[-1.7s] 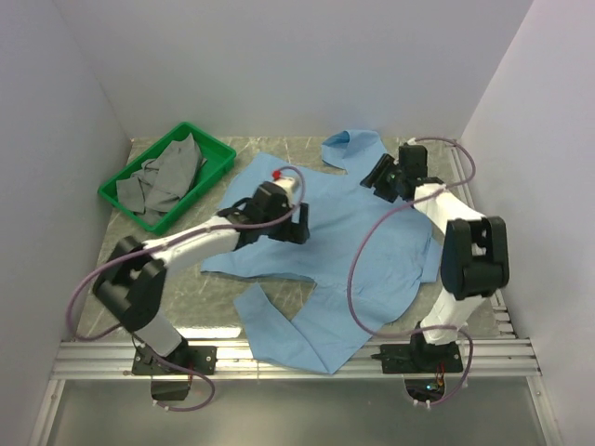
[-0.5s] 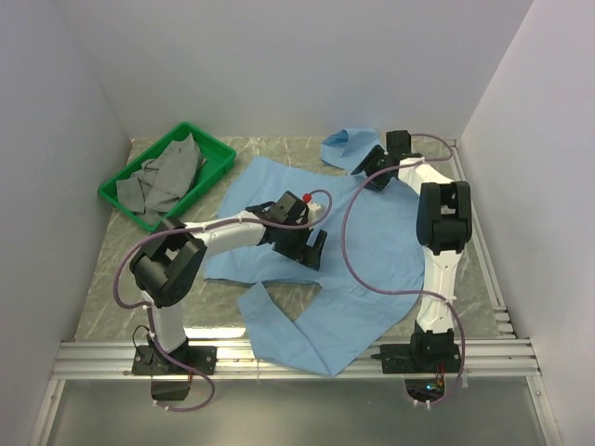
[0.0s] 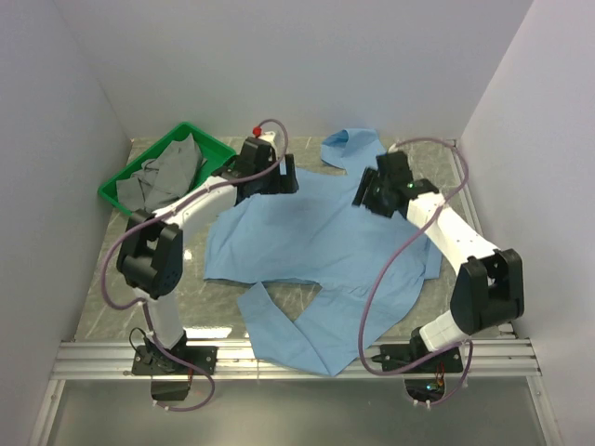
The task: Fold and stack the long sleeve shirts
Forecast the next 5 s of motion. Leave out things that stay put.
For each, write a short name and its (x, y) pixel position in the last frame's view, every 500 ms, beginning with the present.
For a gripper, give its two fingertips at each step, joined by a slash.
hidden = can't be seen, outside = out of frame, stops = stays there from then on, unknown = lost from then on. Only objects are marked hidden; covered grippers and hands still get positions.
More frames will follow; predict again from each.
robot's left gripper: (273, 189)/(299, 189) (266, 196)/(289, 193) (258, 183)/(281, 178) (256, 178)/(279, 173) (254, 175)/(277, 168) (222, 192)/(249, 178) (198, 274)/(220, 254) (205, 276)/(219, 260) (208, 266)/(223, 248) (206, 273)/(222, 252) (209, 276)/(224, 257)
robot's right gripper: (355, 203)/(373, 210) (366, 256)/(383, 259) (367, 263)/(384, 266) (372, 271)/(389, 274) (372, 262)/(391, 267) (387, 262)/(408, 278) (394, 267)/(412, 286) (394, 263)/(410, 282) (400, 250)/(416, 270) (400, 275)/(423, 297) (387, 294)/(407, 313)

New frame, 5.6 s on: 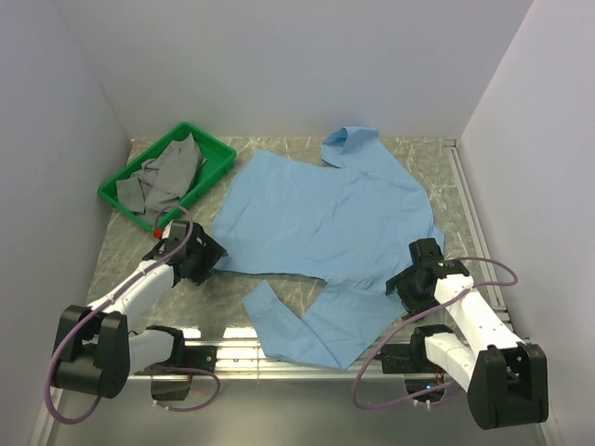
light blue long sleeve shirt: (334, 241) (333, 240) (332, 239) (331, 235) (333, 229) stops
robot's left gripper: (210, 273)/(226, 254) (212, 270)/(223, 256) (215, 264)/(215, 263) (206, 253)/(206, 253) (206, 225)/(206, 225) (216, 221)/(219, 219) (221, 219)/(228, 216) (213, 212)/(235, 201) (228, 223)/(248, 214) (230, 232)/(250, 223) (229, 230)/(253, 221)
robot's right gripper: (389, 294)/(403, 316) (387, 293)/(398, 313) (389, 303)/(391, 306) (390, 295)/(390, 295) (397, 272)/(397, 272) (403, 267)/(403, 267) (407, 251)/(416, 261) (429, 246)/(438, 260) (425, 264)/(431, 281) (433, 279)/(433, 279) (440, 275)/(442, 281)

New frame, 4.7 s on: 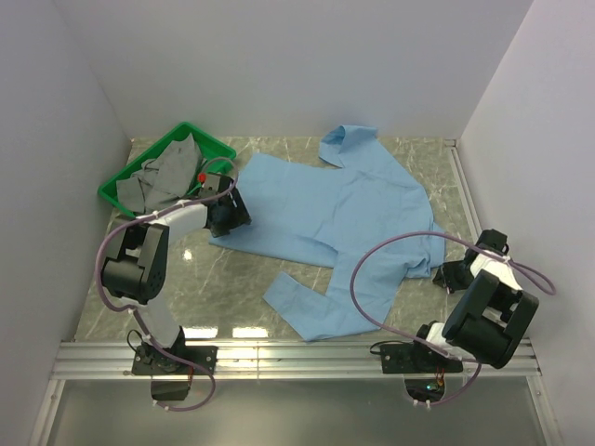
robot's left gripper: (229, 232)/(248, 222) (245, 220)/(271, 217) (243, 239)/(270, 243) (243, 243)/(270, 247) (244, 242)/(270, 249) (260, 226)/(280, 247) (270, 224)/(282, 253) (278, 215)/(286, 248) (292, 215)/(292, 249) (298, 223)/(295, 253) (298, 240)/(298, 240)
robot's right gripper: (436, 282)/(436, 282) (430, 251)/(441, 267) (342, 275)/(359, 274) (306, 295)/(320, 287) (309, 282)/(309, 282) (310, 260)/(310, 260) (314, 258)/(314, 258) stops

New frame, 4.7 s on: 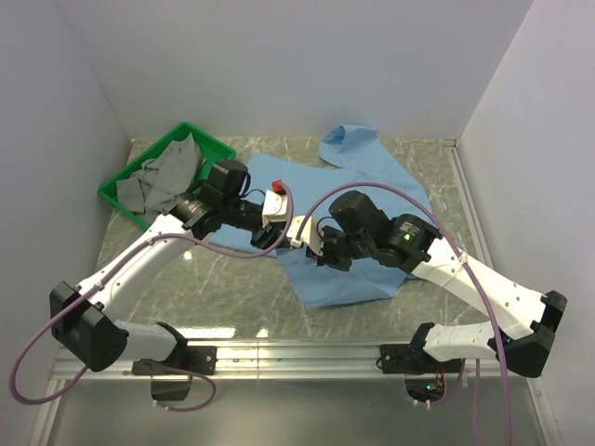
light blue long sleeve shirt: (337, 218) (337, 217) (335, 208) stops
robot's left gripper: (298, 233)/(297, 246) (295, 227)/(295, 227) (299, 153)/(299, 153) (306, 118)/(306, 118) (320, 123)/(320, 123) (327, 138)/(327, 138) (328, 136)/(328, 136) (326, 139)/(326, 139) (324, 140)/(324, 140) (320, 137)/(320, 137) (323, 127)/(323, 127)
robot's right gripper: (315, 259)/(315, 259) (320, 251)/(321, 250) (352, 217)/(370, 207) (386, 229)/(406, 235) (411, 257)/(420, 269) (424, 266)/(430, 279) (423, 270)/(426, 279) (423, 281)/(423, 283) (417, 255)/(422, 269) (396, 262)/(400, 271) (409, 257)/(414, 266)

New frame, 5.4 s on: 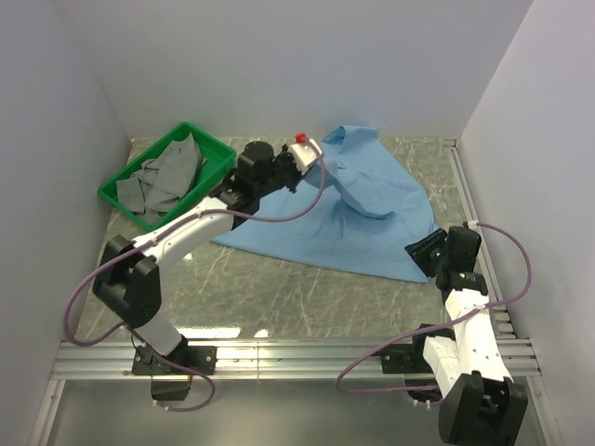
robot's left gripper: (313, 163)/(313, 163) (280, 189)/(280, 189) (260, 213)/(260, 213) (248, 200)/(252, 207) (214, 204)/(240, 208) (216, 238)/(235, 225) (229, 238)/(238, 231) (235, 237)/(235, 237) (238, 223)/(238, 223) (235, 206)/(235, 206) (229, 206)/(229, 206)
robot's right gripper: (407, 247)/(413, 255) (402, 240)/(409, 247) (395, 242)/(402, 248) (393, 242)/(400, 248) (390, 237)/(398, 243) (390, 237)/(398, 243) (390, 237)/(399, 243) (391, 238)/(399, 244) (392, 237)/(400, 243) (399, 243)/(407, 250) (401, 250)/(409, 257)

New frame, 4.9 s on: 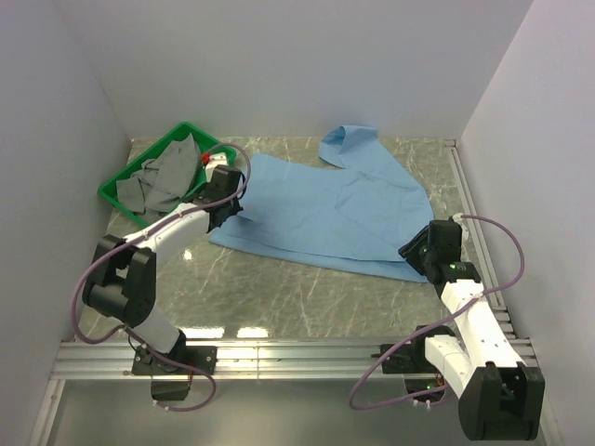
robot's left gripper: (229, 206)/(229, 206) (218, 205)/(234, 202) (217, 208)/(236, 200) (229, 225)/(232, 223) (223, 234)/(223, 234) (220, 233)/(220, 233) (212, 222)/(218, 216) (237, 226)/(241, 222) (226, 235)/(236, 227) (234, 212)/(257, 204) (239, 230)/(259, 225)
robot's right gripper: (401, 250)/(409, 257) (403, 249)/(411, 257) (363, 237)/(371, 242) (301, 247)/(302, 247) (316, 260)/(317, 261) (353, 264)/(354, 265) (373, 238)/(375, 240) (396, 256)/(397, 259) (410, 256)/(413, 262) (356, 227)/(370, 231) (346, 252)/(358, 253)

